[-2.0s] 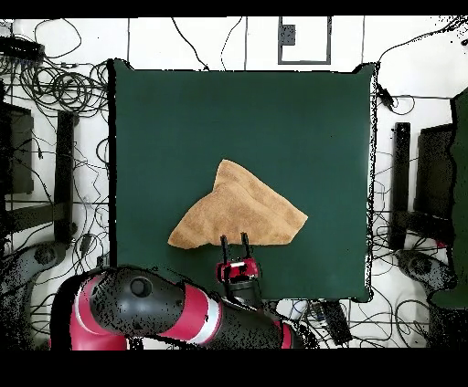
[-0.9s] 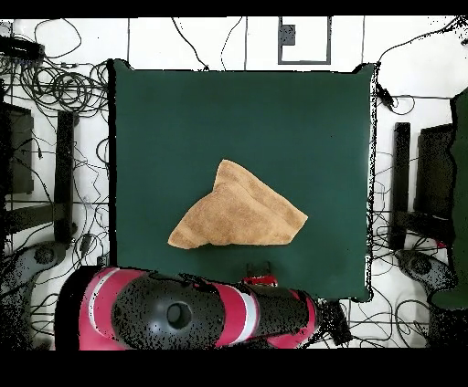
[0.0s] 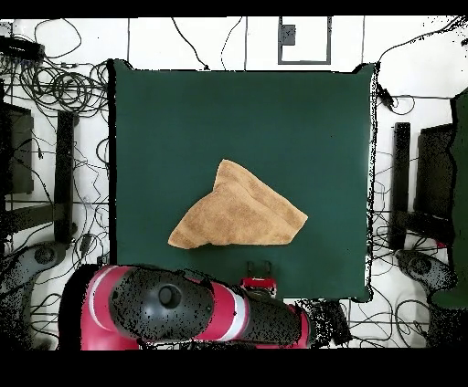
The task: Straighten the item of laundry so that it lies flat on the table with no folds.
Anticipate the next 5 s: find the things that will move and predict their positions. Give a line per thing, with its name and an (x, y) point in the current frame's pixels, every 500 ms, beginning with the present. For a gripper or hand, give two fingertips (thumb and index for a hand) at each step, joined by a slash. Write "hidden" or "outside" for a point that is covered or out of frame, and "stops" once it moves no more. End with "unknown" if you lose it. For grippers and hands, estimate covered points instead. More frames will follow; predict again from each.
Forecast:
tan towel: (237, 213) (237, 213) (237, 213) (237, 213) (237, 213) (237, 213) (237, 213) (237, 213) (237, 213) (235, 202) (230, 192)
robot gripper: (250, 262)/(268, 263) (250, 261)/(268, 263) (250, 261)/(268, 261) (250, 261)/(268, 261) (251, 259)/(268, 258) (251, 260)/(269, 257) (252, 262)/(270, 257) (253, 260)/(270, 257) (252, 253)/(269, 256) (258, 226)/(276, 228) (255, 207)/(273, 207)

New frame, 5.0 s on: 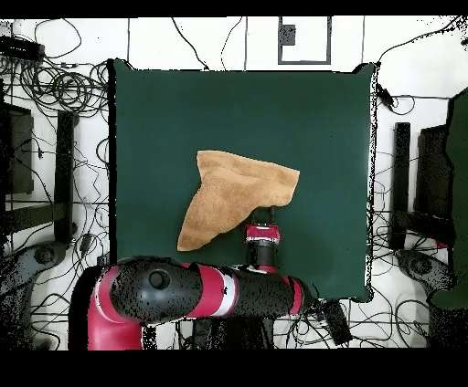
tan towel: (230, 192) (228, 188) (217, 185) (202, 185) (201, 184) (200, 183) (189, 184) (178, 182) (178, 178) stops
robot gripper: (255, 207)/(273, 207) (253, 202)/(270, 200) (241, 202)/(257, 195) (224, 204)/(238, 194) (223, 203)/(237, 193) (222, 202)/(235, 192) (205, 207)/(216, 195) (192, 204)/(201, 193) (199, 194)/(211, 183) (203, 190)/(213, 182) (210, 184)/(215, 181)

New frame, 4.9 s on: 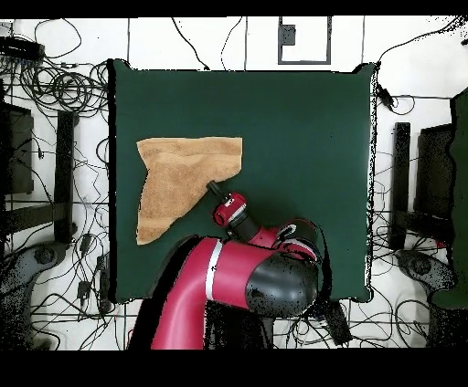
tan towel: (178, 177) (178, 177) (178, 177) (177, 178) (167, 180) (166, 178) (170, 176) stops
robot gripper: (208, 185)/(213, 183) (215, 179)/(222, 176) (211, 179)/(226, 172) (198, 181)/(213, 172) (174, 191)/(187, 179) (174, 186)/(188, 174) (184, 176)/(200, 169) (209, 186)/(226, 187) (235, 194)/(250, 193) (246, 200)/(262, 197) (244, 204)/(261, 198)

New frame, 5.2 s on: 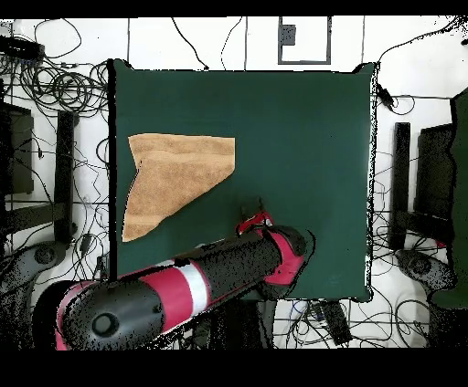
tan towel: (171, 176) (171, 176) (171, 176) (171, 176) (171, 176) (170, 176) (168, 175) (168, 175) (170, 176) (178, 180) (199, 183)
robot gripper: (242, 205)/(260, 198) (240, 205)/(258, 197) (237, 204)/(254, 196) (234, 201)/(250, 195) (221, 195)/(237, 191) (199, 190)/(214, 188) (182, 188)/(194, 187) (185, 188)/(190, 189) (189, 189)/(194, 190) (201, 191)/(207, 192) (225, 191)/(231, 191)

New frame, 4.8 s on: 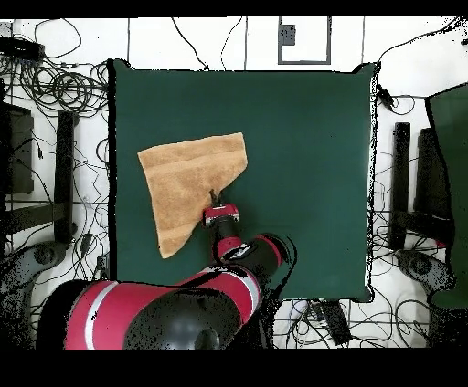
tan towel: (186, 182) (211, 184) (232, 187) (260, 187) (268, 186) (269, 186) (271, 186) (271, 193) (268, 211) (266, 221) (262, 229)
robot gripper: (212, 190)/(218, 191) (237, 192)/(243, 192) (255, 195)/(261, 196) (281, 195)/(287, 197) (290, 194)/(296, 197) (290, 194)/(296, 197) (289, 196)/(294, 199) (282, 207)/(287, 210) (274, 227)/(278, 230) (271, 239)/(275, 242) (268, 249)/(271, 252)

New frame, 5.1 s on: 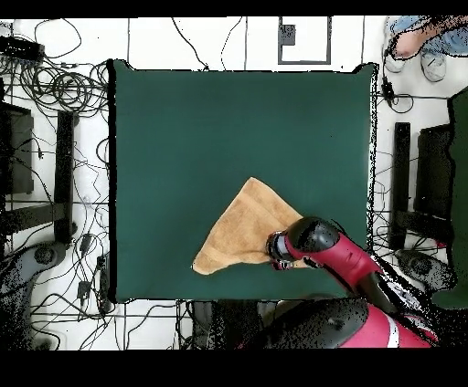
tan towel: (259, 233) (250, 248) (250, 250) (249, 253) (245, 255) (241, 259) (241, 265) (248, 268) stops
robot gripper: (265, 253)/(268, 256) (257, 267)/(258, 272) (257, 272)/(258, 277) (254, 272)/(255, 278) (249, 277)/(249, 283) (244, 281)/(245, 288) (248, 287)/(249, 294) (260, 291)/(261, 298) (264, 288)/(265, 296) (266, 287)/(267, 296) (268, 289)/(269, 298)
human hand: (394, 48)/(396, 56) (443, 110)/(450, 121) outside outside outside outside outside outside outside outside outside

